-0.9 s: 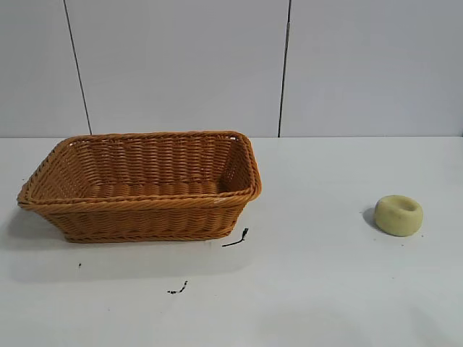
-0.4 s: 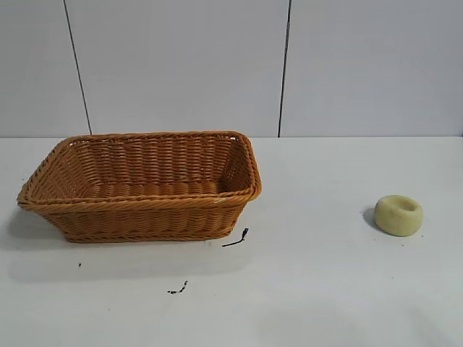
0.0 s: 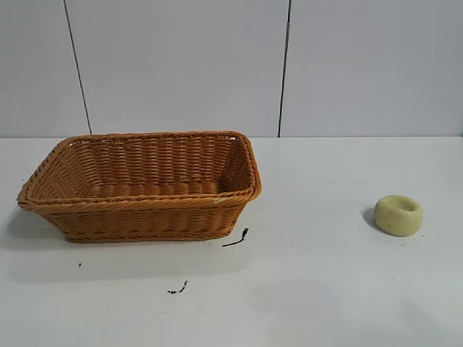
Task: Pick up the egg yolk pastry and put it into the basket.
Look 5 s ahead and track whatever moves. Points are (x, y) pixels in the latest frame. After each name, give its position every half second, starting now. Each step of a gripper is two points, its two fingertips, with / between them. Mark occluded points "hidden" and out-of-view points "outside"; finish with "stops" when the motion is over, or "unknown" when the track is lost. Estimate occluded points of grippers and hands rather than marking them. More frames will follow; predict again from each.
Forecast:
pale yellow egg yolk pastry: (399, 215) (399, 215) (399, 215) (399, 215) (399, 215) (399, 215) (399, 215) (399, 214) (405, 140) (399, 93) (322, 57)
robot's right gripper: outside outside outside (425, 143)/outside (398, 184)/(443, 184) (378, 207)/(420, 208) (375, 219)/(416, 220) (392, 221)/(402, 222) (398, 156)/(407, 157) (402, 85)/(410, 86) (317, 62)/(324, 62)

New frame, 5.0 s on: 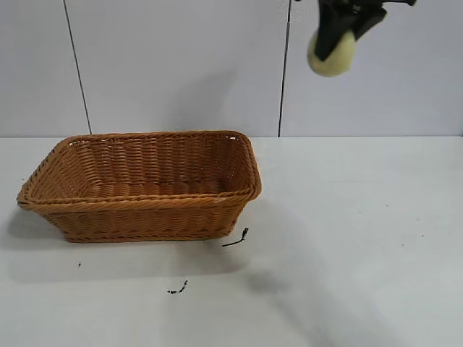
pale yellow egg yolk pastry: (331, 53) (223, 104) (162, 160) (161, 192) stops
robot's right gripper: (328, 63)/(336, 63) (198, 100)/(206, 99) (160, 165)/(167, 163) (147, 181)/(177, 173) (172, 132)/(210, 125) (309, 110)/(345, 108) (385, 81)/(424, 81) (435, 109)/outside outside outside outside

